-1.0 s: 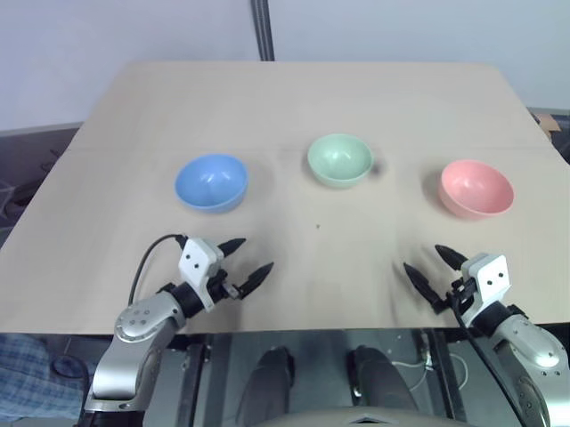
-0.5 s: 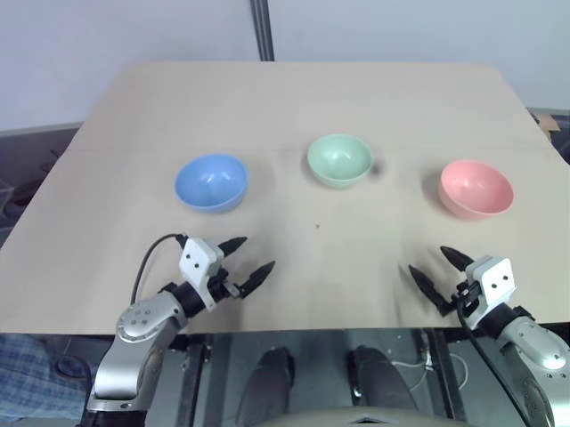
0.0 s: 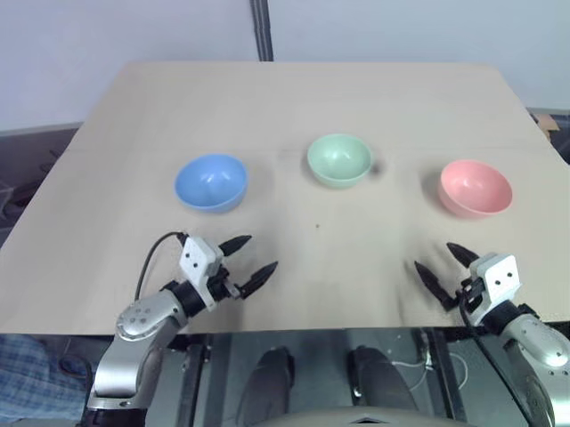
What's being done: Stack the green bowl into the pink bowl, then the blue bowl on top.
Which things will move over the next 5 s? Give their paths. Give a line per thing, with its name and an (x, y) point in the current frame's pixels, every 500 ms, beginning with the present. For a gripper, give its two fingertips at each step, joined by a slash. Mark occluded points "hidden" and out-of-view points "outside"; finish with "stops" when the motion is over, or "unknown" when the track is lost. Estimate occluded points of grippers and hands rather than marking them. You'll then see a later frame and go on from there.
pink bowl: (476, 189) (476, 189) (471, 188) (432, 201) (369, 224) (343, 227) (338, 230) stops
green bowl: (340, 160) (340, 160) (340, 160) (340, 160) (340, 160) (340, 160) (340, 160) (340, 160) (341, 159) (344, 156) (334, 144)
left gripper: (252, 236)/(278, 262) (271, 220)/(296, 251) (279, 216)/(304, 248) (276, 218)/(302, 251) (275, 217)/(300, 250) (276, 216)/(300, 250) (273, 214)/(298, 246) (260, 197)/(287, 224) (239, 198)/(268, 220) (229, 203)/(260, 223) (233, 195)/(265, 218)
right gripper: (447, 243)/(414, 261) (459, 202)/(429, 224) (450, 197)/(428, 214) (414, 221)/(403, 229) (356, 247)/(348, 258) (332, 241)/(326, 261) (345, 216)/(334, 251) (361, 168)/(344, 197) (325, 161)/(314, 185) (327, 168)/(322, 179) (325, 167)/(315, 181)

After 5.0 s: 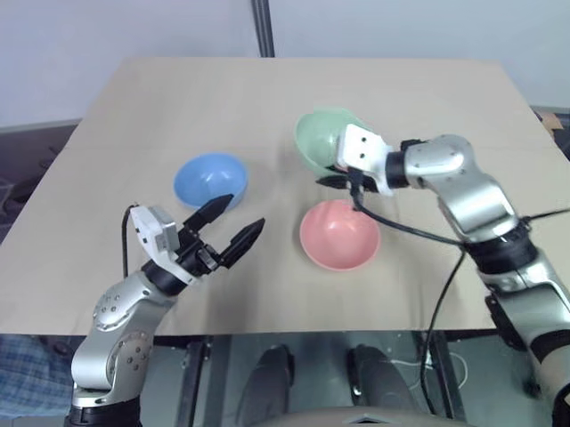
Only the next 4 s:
green bowl: (334, 144) (343, 213) (344, 231) (344, 235) (344, 235) (344, 235) (344, 235) (344, 235) (348, 230)
blue bowl: (211, 182) (211, 182) (211, 182) (211, 182) (211, 182) (238, 170) (283, 148) (328, 197) (344, 222)
left gripper: (233, 195)/(265, 218) (258, 189)/(283, 218) (261, 187)/(285, 216) (240, 181)/(265, 215) (220, 194)/(244, 226) (244, 188)/(263, 212) (286, 172)/(300, 187) (332, 210)/(327, 230) (352, 228)/(341, 250)
right gripper: (325, 167)/(315, 181) (339, 237)/(333, 254) (368, 195)/(358, 226) (422, 181)/(411, 216) (424, 180)/(414, 215) (428, 182)/(416, 216) (433, 184)/(421, 218) (435, 187)/(423, 222) (436, 189)/(423, 223)

